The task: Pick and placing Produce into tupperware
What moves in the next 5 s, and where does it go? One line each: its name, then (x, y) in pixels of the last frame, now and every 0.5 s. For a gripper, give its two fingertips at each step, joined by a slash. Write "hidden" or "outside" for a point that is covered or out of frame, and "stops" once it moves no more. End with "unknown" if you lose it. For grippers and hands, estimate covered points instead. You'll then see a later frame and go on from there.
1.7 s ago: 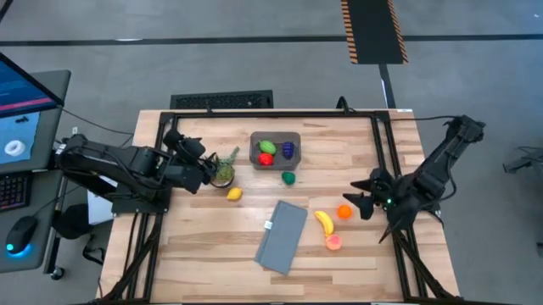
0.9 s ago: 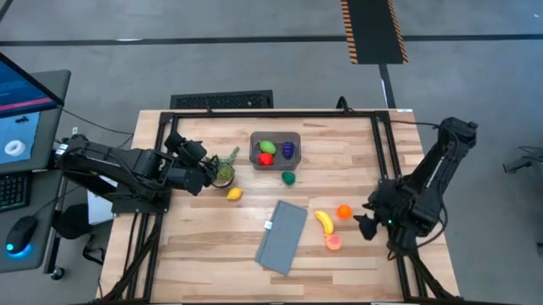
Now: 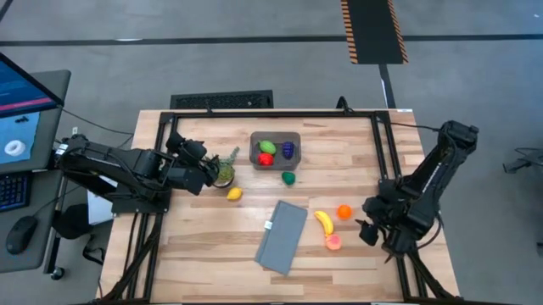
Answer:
robot's right gripper: (356, 220)/(363, 205) (351, 219)/(357, 204) (347, 218)/(353, 203) (344, 218)/(350, 203) (341, 220)/(346, 206) stops

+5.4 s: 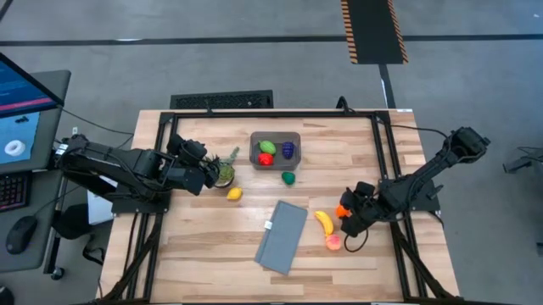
orange: (343, 211) (342, 210) (342, 211) (342, 211) (342, 211) (340, 208) (335, 202) (328, 195) (322, 186) (313, 180) (305, 174)
robot's right gripper: (339, 218)/(345, 202) (339, 218)/(345, 202) (337, 219)/(342, 206) (337, 219)/(342, 206) (337, 219)/(342, 206) (335, 215)/(340, 203) (329, 208)/(333, 196) (322, 201)/(325, 189) (316, 191)/(319, 180) (312, 183)/(316, 172) (300, 179)/(304, 168)

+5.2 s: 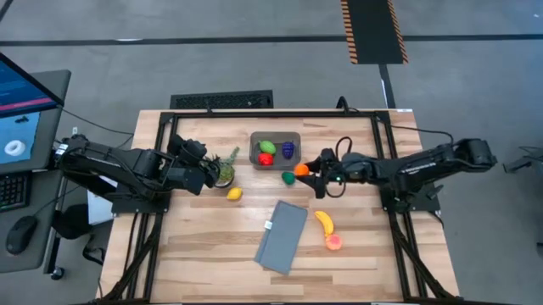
orange: (301, 171) (289, 160) (281, 153) (277, 150) (279, 149) (281, 149) (287, 154) (293, 158) stops
robot's left gripper: (206, 145)/(219, 157) (206, 145)/(219, 157) (206, 143)/(219, 155) (205, 143)/(219, 155) (205, 143)/(218, 155) (205, 143)/(218, 155) (205, 143)/(218, 155) (205, 143)/(218, 155) (206, 153)/(218, 166) (207, 172)/(218, 186) (209, 186)/(219, 199)
robot's right gripper: (295, 177)/(299, 166) (280, 167)/(285, 157) (276, 156)/(282, 147) (271, 156)/(279, 149) (274, 154)/(282, 146) (274, 155)/(281, 147) (272, 156)/(280, 146) (266, 156)/(273, 144) (268, 154)/(274, 140) (285, 158)/(287, 141) (297, 162)/(298, 144)

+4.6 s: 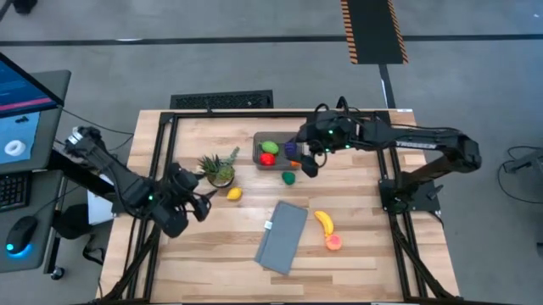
robot's left gripper: (207, 176)/(217, 190) (211, 190)/(220, 202) (215, 202)/(224, 214) (215, 202)/(226, 213) (215, 200)/(227, 209) (218, 199)/(229, 208) (222, 195)/(233, 205) (225, 193)/(236, 203) (227, 190)/(238, 200) (231, 190)/(242, 200) (233, 188)/(244, 198)
robot's right gripper: (288, 159)/(290, 142) (300, 162)/(301, 143) (313, 159)/(314, 140) (325, 158)/(325, 137) stops

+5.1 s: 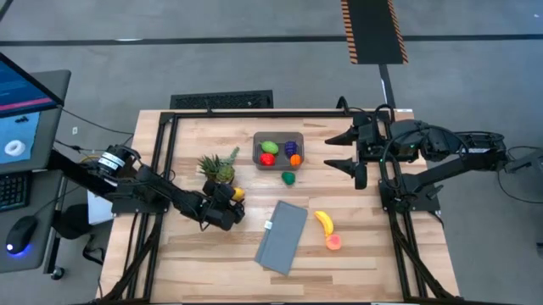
yellow lemon: (237, 194) (238, 195) (239, 196) (241, 197) (248, 198) (255, 190) (260, 177) (266, 164) (270, 149) (270, 141) (269, 136)
robot's left gripper: (233, 189)/(244, 199) (235, 190)/(244, 199) (236, 191)/(243, 198) (239, 194)/(246, 202) (248, 195)/(254, 204) (256, 188)/(262, 198) (265, 172)/(270, 182) (267, 158)/(272, 168) (269, 142)/(275, 151) (269, 134)/(275, 144) (269, 132)/(274, 141)

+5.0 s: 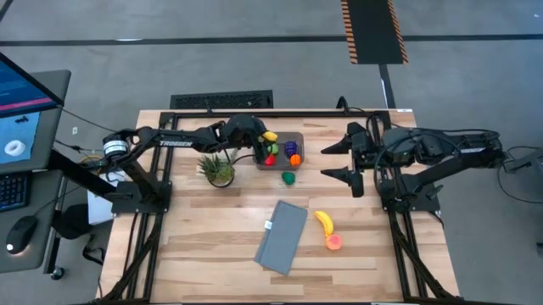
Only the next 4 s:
yellow lemon: (269, 136) (284, 143) (284, 145) (282, 148) stops
robot's left gripper: (269, 132)/(274, 141) (286, 137)/(290, 147) (283, 140)/(287, 150) (283, 141)/(287, 150) (290, 142)/(293, 151) (281, 139)/(282, 150) (257, 143)/(259, 154) (234, 139)/(238, 150) (225, 150)/(229, 161)
robot's right gripper: (323, 172)/(323, 151) (323, 174)/(323, 154) (324, 175)/(324, 155) (324, 175)/(324, 155) (324, 176)/(325, 156) (333, 172)/(336, 152) (346, 171)/(351, 154) (335, 181)/(342, 167) (336, 202)/(342, 190)

